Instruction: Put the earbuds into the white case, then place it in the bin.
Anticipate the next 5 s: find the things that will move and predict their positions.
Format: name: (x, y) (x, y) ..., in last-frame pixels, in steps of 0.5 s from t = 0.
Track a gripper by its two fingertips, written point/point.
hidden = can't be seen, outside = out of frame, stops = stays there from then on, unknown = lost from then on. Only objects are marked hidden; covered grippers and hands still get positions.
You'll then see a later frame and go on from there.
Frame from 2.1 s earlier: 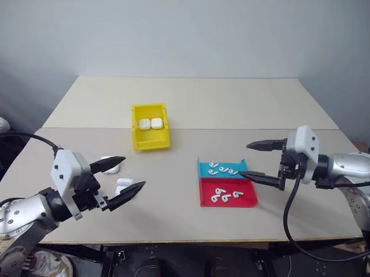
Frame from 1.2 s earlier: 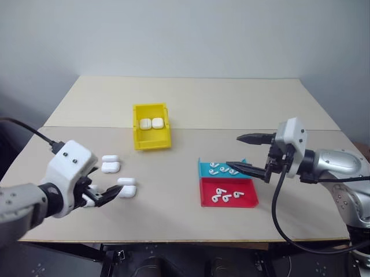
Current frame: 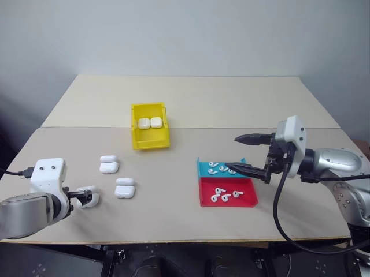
white earbud case: (87, 197) (87, 197) (87, 197) (87, 197) (79, 170) (94, 139) (143, 113) (158, 145) (170, 148) (173, 153) (173, 155)
left gripper: (69, 193)/(91, 198) (79, 193)/(102, 197) (82, 194)/(104, 197) (79, 197)/(101, 200) (73, 172)/(93, 176) (88, 142)/(107, 148) (140, 111)/(156, 125) (154, 139)/(168, 167) (164, 141)/(180, 170) (168, 147)/(184, 176) (168, 149)/(185, 178)
right gripper: (234, 140)/(224, 164) (232, 140)/(223, 164) (232, 140)/(223, 164) (232, 142)/(222, 166) (231, 143)/(221, 167) (230, 143)/(218, 166) (227, 140)/(213, 163) (233, 150)/(225, 178) (229, 177)/(230, 196) (234, 186)/(237, 199) (235, 188)/(237, 198)

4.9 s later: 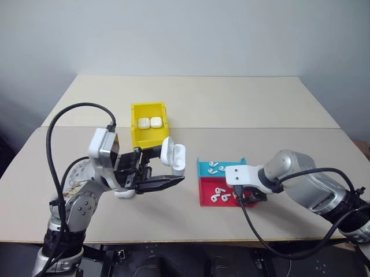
white earbud case: (173, 155) (173, 155) (180, 150) (188, 144) (188, 144) (188, 144) (185, 143) (180, 143) (178, 144) (176, 145) (175, 146)
white earbud: (238, 194) (238, 194) (223, 158) (205, 114) (198, 129) (192, 132) (189, 134) (184, 137) (182, 138) (180, 138) (178, 139)
left gripper: (168, 149)/(185, 178) (168, 149)/(185, 178) (175, 145)/(191, 172) (183, 139)/(198, 165) (183, 140)/(198, 166) (183, 140)/(198, 166) (180, 139)/(195, 163) (176, 139)/(191, 163) (174, 140)/(190, 164) (171, 141)/(188, 164) (169, 142)/(187, 165)
right gripper: (235, 188)/(237, 199) (236, 192)/(236, 197) (222, 155)/(221, 160) (204, 109)/(201, 114) (197, 123)/(193, 130) (190, 126)/(187, 133) (211, 126)/(207, 142) (228, 136)/(229, 158) (227, 146)/(229, 163) (225, 155)/(229, 169) (224, 163)/(230, 173)

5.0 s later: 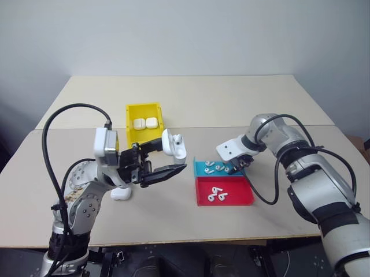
white earbud case: (175, 146) (173, 147) (179, 143) (186, 139) (190, 140) (190, 139) (192, 139) (204, 144) (173, 120) (149, 107) (153, 126)
white earbud: (178, 139) (177, 140) (182, 136) (189, 133) (193, 133) (193, 134) (195, 134) hidden hidden hidden hidden
white earbud: (230, 170) (227, 167) (223, 139) (212, 124) (197, 137) (195, 143) (197, 144) hidden hidden hidden hidden
left gripper: (169, 142)/(187, 165) (168, 144)/(186, 166) (174, 138)/(191, 162) (181, 136)/(197, 160) (184, 136)/(200, 160) (185, 136)/(200, 160) (187, 136)/(201, 159) (198, 136)/(212, 155) (166, 119)/(181, 128) (140, 111)/(158, 113) (127, 113)/(160, 114)
right gripper: (224, 163)/(230, 173) (225, 165)/(228, 170) (222, 137)/(220, 143) (211, 119)/(207, 126) (195, 131)/(192, 141) (196, 135)/(194, 145) (210, 134)/(209, 137) (185, 132)/(184, 136) (197, 126)/(196, 128) (205, 123)/(205, 125) (205, 128)/(204, 129)

